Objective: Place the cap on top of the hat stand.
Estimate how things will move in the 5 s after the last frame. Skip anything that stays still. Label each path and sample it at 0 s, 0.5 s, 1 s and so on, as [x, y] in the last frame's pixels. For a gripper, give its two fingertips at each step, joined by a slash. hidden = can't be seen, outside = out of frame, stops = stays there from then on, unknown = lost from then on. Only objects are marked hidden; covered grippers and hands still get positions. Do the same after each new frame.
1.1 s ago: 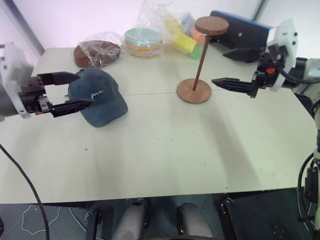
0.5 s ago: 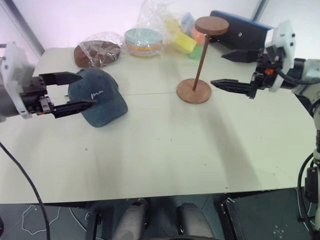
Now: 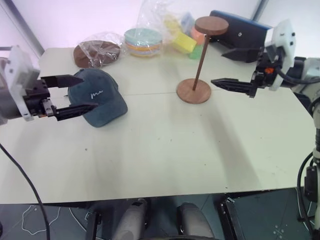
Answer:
dark blue baseball cap: [99, 97] [99, 97] [99, 97] [99, 97] [99, 97] [99, 97] [99, 97] [99, 97] [98, 97] [95, 97] [91, 94]
left gripper: [84, 80]/[98, 105] [81, 86]/[96, 112] [79, 92]/[100, 116] [90, 107]/[106, 130] [97, 111]/[109, 132] [104, 115]/[111, 135] [107, 108]/[110, 126] [105, 105]/[108, 118] [100, 106]/[102, 110] [98, 112]/[99, 114] [88, 109]/[90, 111]
right gripper: [222, 55]/[210, 81] [202, 66]/[194, 92] [186, 77]/[178, 102] [186, 77]/[179, 102] [188, 79]/[180, 104] [189, 81]/[181, 105] [190, 80]/[182, 105] [190, 79]/[182, 104] [190, 76]/[182, 102] stops

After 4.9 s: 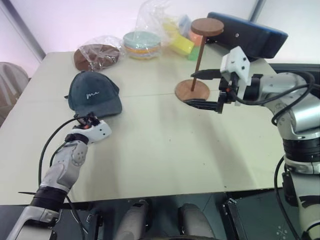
dark blue baseball cap: [94, 95] [93, 71] [109, 25] [154, 4] [193, 5] [213, 11] [222, 21] [227, 33] [223, 44] [215, 54] [215, 58]
left gripper: [91, 112]/[93, 113] [86, 89]/[88, 91] [98, 50]/[100, 52] [135, 19]/[137, 20] [170, 17]/[171, 19] [192, 26]/[193, 28] [205, 40]/[206, 41] [210, 53]/[211, 55] [209, 60]/[211, 67] [208, 62]/[213, 88] [204, 86]/[211, 109]
right gripper: [190, 75]/[183, 101] [194, 72]/[187, 97] [202, 64]/[194, 89] [237, 22]/[222, 44] [254, 40]/[237, 61] [261, 43]/[242, 63] [262, 45]/[242, 66] [263, 44]/[242, 66] [263, 45]/[242, 67] [261, 46]/[241, 68] [258, 47]/[239, 69]

